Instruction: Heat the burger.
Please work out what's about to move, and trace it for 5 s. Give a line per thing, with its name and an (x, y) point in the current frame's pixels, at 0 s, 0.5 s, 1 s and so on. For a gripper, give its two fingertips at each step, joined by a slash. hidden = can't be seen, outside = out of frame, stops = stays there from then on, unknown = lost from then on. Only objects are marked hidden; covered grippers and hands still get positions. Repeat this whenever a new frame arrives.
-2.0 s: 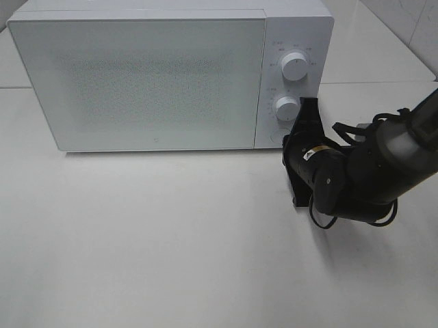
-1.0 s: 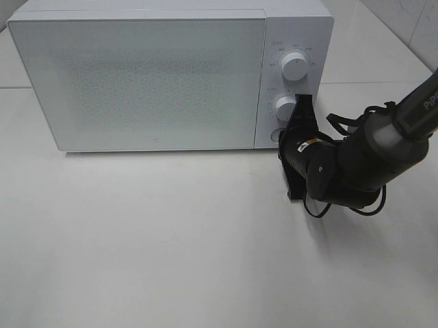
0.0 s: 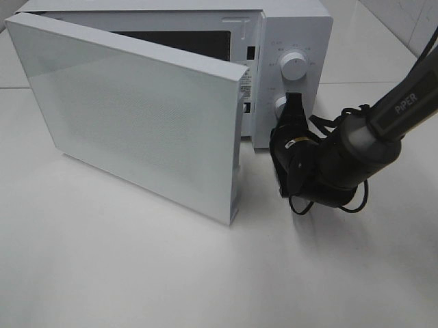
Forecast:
white microwave door: (134, 115) (112, 130) (89, 145) stops
right gripper: (279, 131)/(278, 136) (279, 131)/(279, 136) (280, 131)/(279, 136) (284, 135)/(284, 140) (287, 139)/(289, 144) (293, 139)/(296, 154) (299, 138)/(303, 165) (304, 135)/(311, 177) (288, 129)/(301, 174) (261, 120)/(279, 160) (223, 107)/(242, 140)

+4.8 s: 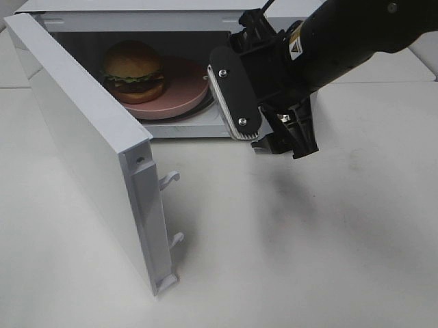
pink plate: (159, 88) (159, 88) (159, 88) (159, 88) (159, 88) (159, 88) (162, 89) (163, 90) (157, 90) (156, 94) (164, 104)
burger: (133, 72) (133, 72) (133, 72) (133, 72) (133, 72) (133, 72) (141, 70) (146, 69) (133, 71) (130, 74) (138, 84)
right gripper: (236, 109)/(256, 143) (204, 104)/(221, 134) (185, 103)/(199, 132) (175, 103)/(184, 133) (172, 104)/(180, 132) (172, 106)/(179, 126) (172, 109)/(176, 121) (171, 111)/(174, 120) (165, 112)/(168, 121) (171, 117)/(173, 126) (185, 125)/(188, 135)

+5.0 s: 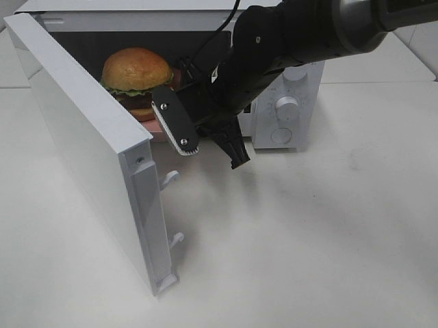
pink plate: (164, 104) (180, 116) (195, 128) (208, 132) (229, 137) (260, 155) (292, 167) (342, 168) (393, 158) (437, 148) hidden
burger: (138, 84) (154, 96) (170, 108) (184, 109) (203, 109) (232, 124) (258, 132) (308, 126) (377, 119) (437, 112) hidden
right gripper: (185, 125)/(188, 135) (204, 138)/(207, 148) (223, 152)/(226, 162) (241, 157)/(245, 167) (270, 169)/(274, 180) (297, 203)/(305, 216) (330, 219)/(339, 234) (369, 224)/(378, 240) outside outside outside

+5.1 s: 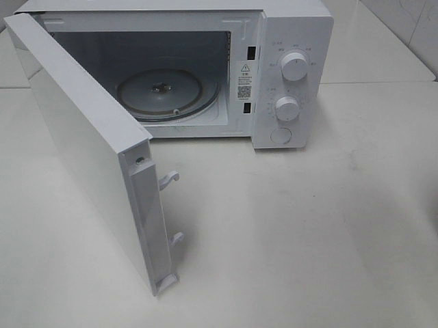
right gripper: outside outside outside outside outside (423, 259)/(412, 272) (425, 254)/(403, 272) (432, 248)/(404, 266) (437, 248)/(420, 268) outside outside

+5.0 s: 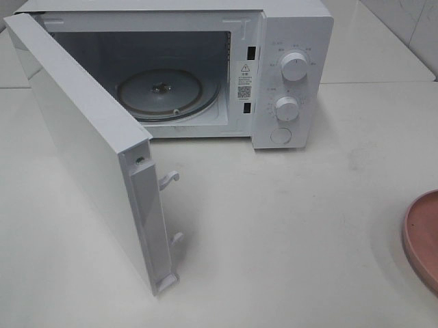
white microwave door: (89, 145) (89, 145) (89, 145) (89, 145) (89, 145) (89, 145) (89, 145) (89, 145) (89, 145) (89, 145) (109, 134)

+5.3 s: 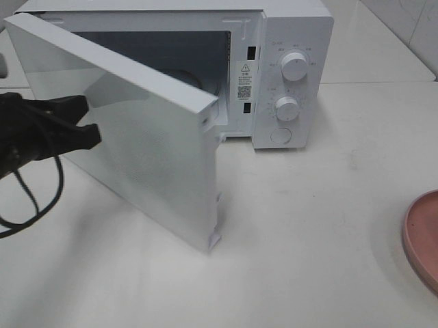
white microwave door: (121, 127) (145, 88) stops
left gripper: (86, 104)/(81, 101) (167, 68)/(161, 66) (208, 52)/(202, 50) (230, 46)/(224, 45) (235, 51)/(229, 49) (177, 78)/(171, 76) (77, 120)/(72, 118) outside outside outside outside

